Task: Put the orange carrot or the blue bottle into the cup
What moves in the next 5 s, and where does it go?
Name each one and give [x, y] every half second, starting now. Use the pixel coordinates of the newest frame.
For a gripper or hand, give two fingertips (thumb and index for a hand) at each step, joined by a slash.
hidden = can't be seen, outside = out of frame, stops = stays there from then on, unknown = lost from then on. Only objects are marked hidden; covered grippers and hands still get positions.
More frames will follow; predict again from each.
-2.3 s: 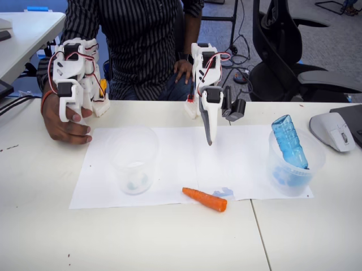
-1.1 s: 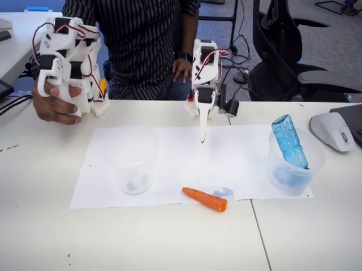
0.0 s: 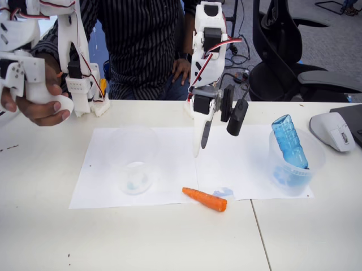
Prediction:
orange carrot: [206, 200] [206, 200] [206, 200] [206, 200] [206, 200] [206, 200] [206, 200] [206, 200] [206, 199] [208, 196] [208, 190]
robot gripper: [195, 157]/[203, 148] [180, 180]/[189, 167] [183, 187]/[192, 174] [181, 197]/[191, 182] [184, 205]/[192, 187] [189, 207]/[197, 189] [190, 209]/[198, 190] [191, 209]/[198, 191] [192, 203]/[198, 191] [194, 198]/[198, 190] [194, 191]/[199, 182]
hand on the left: [59, 93]/[12, 108] [46, 114]/[2, 142] [48, 124]/[6, 157] [45, 130]/[3, 166] [55, 136]/[18, 174] [54, 138]/[18, 176] [54, 141]/[19, 180] [54, 142]/[23, 178] [54, 141]/[30, 171] [54, 139]/[32, 166] [51, 110]/[29, 132]

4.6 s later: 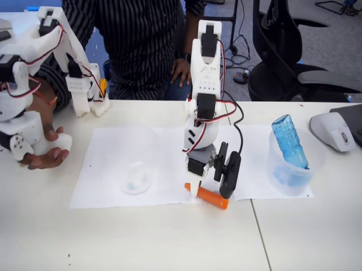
orange carrot: [208, 196] [208, 188] [212, 161] [188, 118] [152, 106] [147, 118] [143, 129] [137, 141] [132, 152] [130, 159] [129, 162]
robot gripper: [194, 198]/[199, 190] [194, 189]/[199, 181] [197, 164]/[202, 155] [170, 119]/[178, 112] [137, 103]/[146, 99] [132, 113]/[141, 110] [128, 119]/[137, 118] [124, 118]/[135, 119] [121, 117]/[132, 121] [121, 113]/[132, 117] [122, 106]/[133, 110]
hand on the left: [54, 138]/[32, 165] [50, 103]/[28, 124] [48, 63]/[18, 70] [15, 40]/[11, 55] [1, 46]/[0, 68] outside outside outside outside outside outside

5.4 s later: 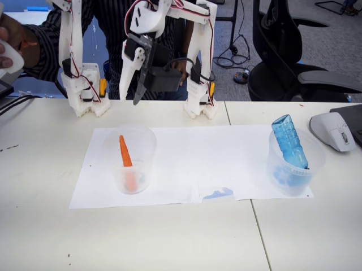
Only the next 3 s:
robot gripper: [123, 101]/[135, 105] [168, 92]/[175, 94] [176, 96]/[181, 100] [187, 110]/[190, 114] [198, 130]/[199, 132] [201, 143]/[201, 144] [201, 147]/[200, 147]
hand on the left: [5, 35]/[2, 49] [41, 31]/[35, 41] [50, 50]/[23, 43] [64, 68]/[35, 58] [77, 88]/[55, 85] [83, 102]/[66, 106] [86, 107]/[69, 114]
hand on the right: [172, 73]/[171, 83] [172, 73]/[171, 83] [172, 73]/[171, 83] [172, 72]/[171, 83] [172, 72]/[171, 82] [170, 72]/[170, 83] [108, 53]/[102, 55]

